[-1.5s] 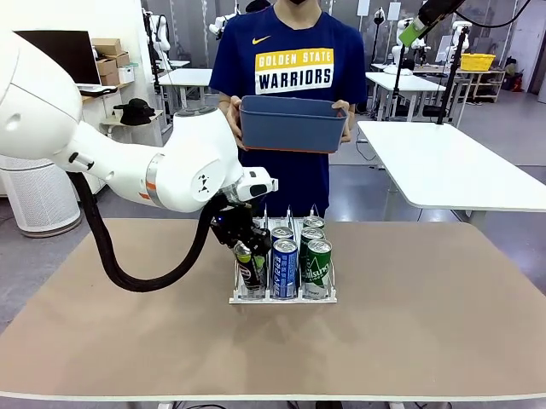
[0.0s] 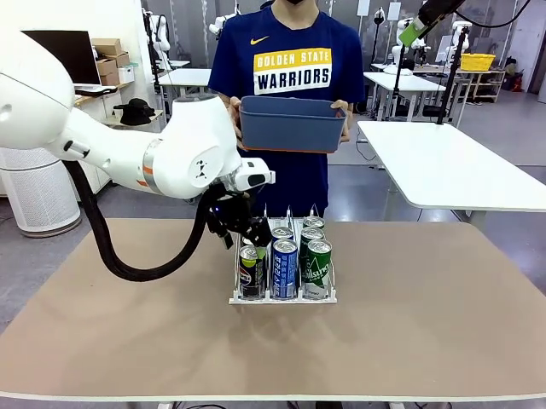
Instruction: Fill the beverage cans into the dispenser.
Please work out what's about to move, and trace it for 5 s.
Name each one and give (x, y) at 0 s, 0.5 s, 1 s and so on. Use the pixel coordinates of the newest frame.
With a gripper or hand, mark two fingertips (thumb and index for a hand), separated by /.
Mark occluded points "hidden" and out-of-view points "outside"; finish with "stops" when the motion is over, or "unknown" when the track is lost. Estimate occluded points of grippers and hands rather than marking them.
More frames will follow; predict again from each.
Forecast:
blue beverage can: hidden hidden hidden hidden hidden hidden hidden hidden hidden (235, 66) (192, 112)
hand on the left: (240, 103)/(241, 137) (240, 103)/(241, 138) (240, 103)/(241, 138) (239, 104)/(240, 138) (238, 104)/(239, 138) (243, 105)/(245, 134) (255, 111)/(261, 129) (267, 117)/(276, 125) (267, 108)/(271, 108) (249, 79)/(233, 75) (212, 116)/(185, 124)
robot's left gripper: (261, 256)/(232, 247) (258, 248)/(227, 237) (260, 250)/(228, 240) (241, 200)/(212, 196) (181, 136)/(157, 134) (177, 108)/(152, 103) stops

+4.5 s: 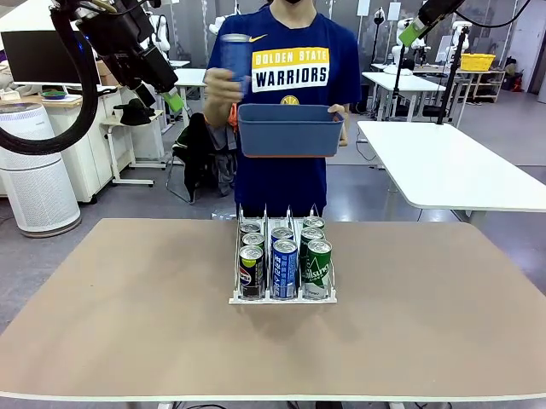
blue beverage can: (235, 66) (192, 112) (184, 123) (189, 125) (193, 125) (196, 125) (197, 127) (196, 128) (195, 127) (192, 126) (188, 127)
hand on the left: (249, 79)/(233, 75) (212, 116)/(185, 124) (207, 126)/(174, 133) (211, 128)/(178, 136) (215, 128)/(184, 139) (218, 129)/(186, 139) (220, 131)/(186, 140) (219, 132)/(186, 141) (218, 131)/(185, 141) (216, 130)/(182, 138) (213, 130)/(180, 139)
robot's left gripper: (178, 109)/(153, 104) (178, 109)/(153, 104) (178, 109)/(153, 104) (178, 109)/(153, 104) (178, 109)/(153, 104) (178, 109)/(153, 104) (178, 109)/(153, 104) (178, 109)/(153, 104) (179, 103)/(154, 96) (186, 107)/(159, 98) (190, 118)/(164, 108)

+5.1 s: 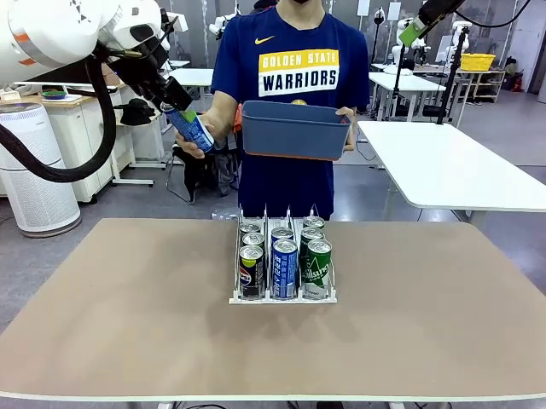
blue-gray plastic bin: (295, 130) (295, 130) (296, 130) (295, 130) (294, 129) (293, 128) (292, 128) (290, 128) (285, 128) (280, 129) (286, 128)
hand on the left: (212, 130)/(179, 139) (212, 130)/(179, 139) (212, 130)/(180, 140) (211, 130)/(179, 140) (209, 132)/(176, 141) (208, 132)/(176, 142) (209, 133)/(176, 142) (207, 130)/(174, 142) (203, 124)/(166, 142) (199, 118)/(159, 142) (217, 112)/(198, 143)
hand on the right: (336, 112)/(346, 143) (336, 112)/(346, 144) (337, 112)/(346, 144) (337, 112)/(346, 144) (336, 112)/(344, 143) (335, 111)/(344, 143) (334, 111)/(343, 143) (332, 111)/(341, 142) (327, 111)/(336, 142) (322, 112)/(331, 142) (328, 109)/(337, 141)
robot's left gripper: (192, 119)/(166, 109) (197, 122)/(172, 113) (194, 123)/(179, 117) (193, 124)/(178, 118) stops

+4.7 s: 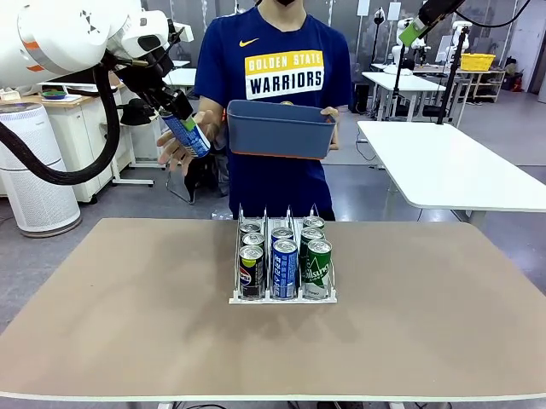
blue beverage can: (185, 132) (185, 132) (184, 133) (183, 137) (197, 158) (214, 180) (210, 179) (229, 204) (274, 239) (293, 254) (294, 260)
blue-gray plastic bin: (280, 129) (290, 127) (297, 126) (296, 126) (296, 127) (297, 129) stops
hand on the left: (198, 117)/(158, 143) (230, 109)/(225, 143) (243, 107)/(244, 140) (246, 102)/(244, 138) (247, 102)/(244, 138) (247, 104)/(245, 139) (247, 104)/(245, 139) (248, 105)/(246, 140) outside outside outside
hand on the right: (322, 112)/(331, 142) (332, 108)/(342, 139) (338, 107)/(347, 138) (337, 107)/(347, 138) (337, 108)/(347, 138) (336, 108)/(347, 138) (337, 108)/(347, 138) stops
robot's left gripper: (191, 127)/(176, 120) (191, 127)/(176, 120) (189, 129)/(174, 122) (190, 130)/(175, 124) (206, 144)/(185, 141) (226, 173)/(202, 170) (222, 174)/(197, 171) (237, 193)/(209, 195) (289, 230)/(258, 227) (313, 248)/(283, 244) (316, 258)/(286, 252)

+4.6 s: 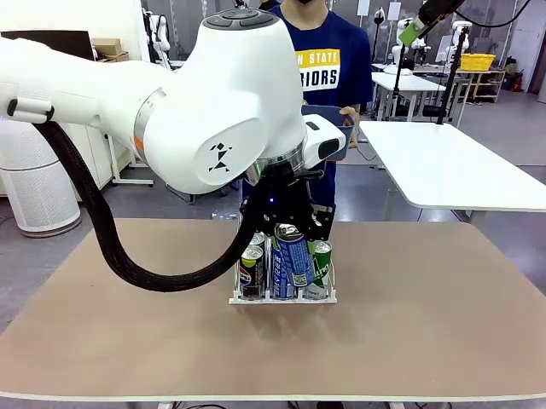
blue beverage can: (295, 256) (294, 261) (293, 267) (291, 272) (288, 274) (283, 271) (280, 263) (280, 261) (283, 269) stops
robot's left gripper: (312, 249)/(282, 244) (318, 263)/(288, 257) (306, 265)/(279, 256) (308, 270)/(282, 261) (303, 273)/(278, 263) (299, 267)/(276, 257) (291, 261)/(269, 252) (292, 256)/(271, 248) (296, 266)/(275, 258) stops

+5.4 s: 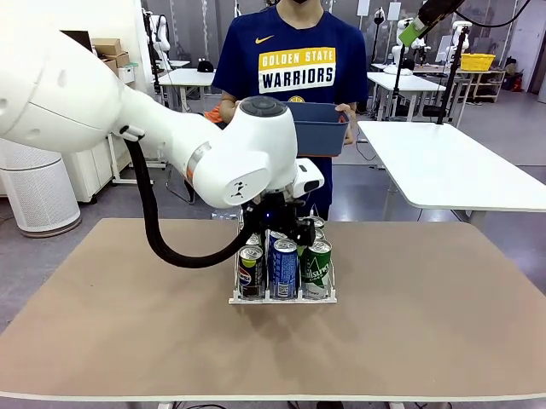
robot's left gripper: (299, 254)/(266, 243) (304, 239)/(266, 226) (301, 242)/(263, 229) (301, 242)/(263, 229) (290, 228)/(254, 214) (207, 188)/(181, 173) (172, 113)/(149, 104) (174, 96)/(151, 86) stops

